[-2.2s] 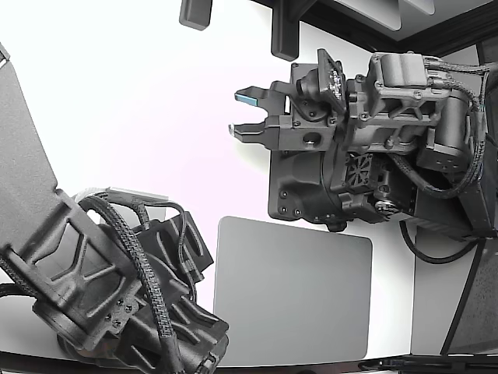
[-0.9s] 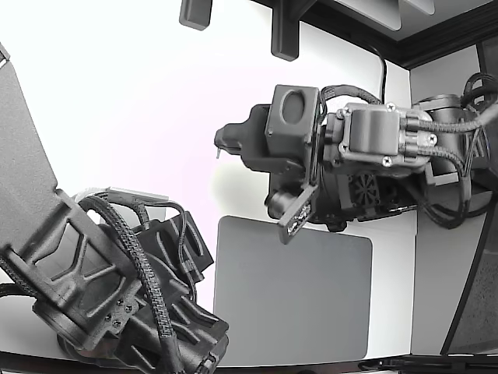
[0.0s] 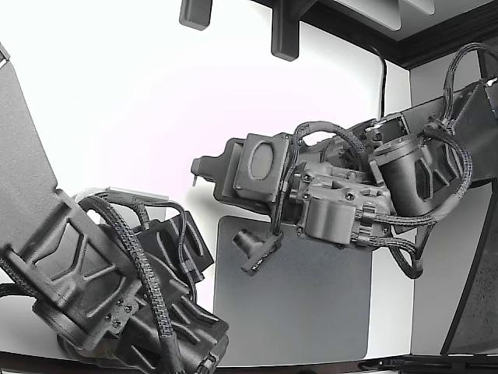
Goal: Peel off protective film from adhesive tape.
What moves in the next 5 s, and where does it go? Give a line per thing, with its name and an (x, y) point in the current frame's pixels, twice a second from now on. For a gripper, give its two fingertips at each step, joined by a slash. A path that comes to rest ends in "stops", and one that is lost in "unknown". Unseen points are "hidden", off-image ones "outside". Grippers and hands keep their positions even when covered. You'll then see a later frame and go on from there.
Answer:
right gripper: (195, 175)/(192, 166) (188, 185)/(184, 177) (182, 191)/(178, 183) (180, 195)/(176, 187) (180, 195)/(176, 186) (178, 196)/(174, 187) stops

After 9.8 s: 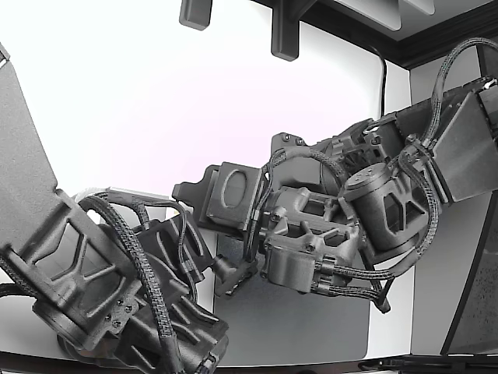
right gripper: (177, 201)/(173, 192) (175, 201)/(170, 192) (174, 200)/(170, 191) (179, 202)/(175, 194) (180, 204)/(177, 195) (177, 203)/(174, 195) (177, 204)/(174, 196) (178, 207)/(174, 199) (178, 209)/(174, 201) stops

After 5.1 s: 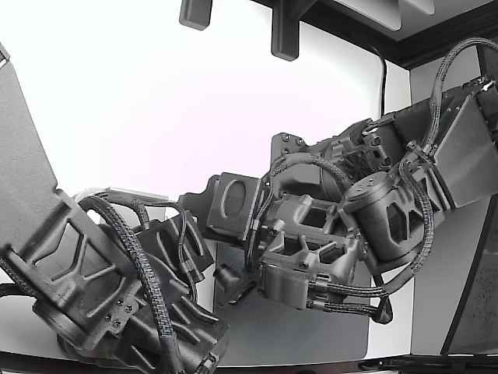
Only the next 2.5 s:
right gripper: (181, 210)/(178, 202) (179, 209)/(176, 201) (193, 200)/(190, 192) (211, 190)/(207, 181) (239, 156)/(241, 127) (240, 132)/(247, 94)

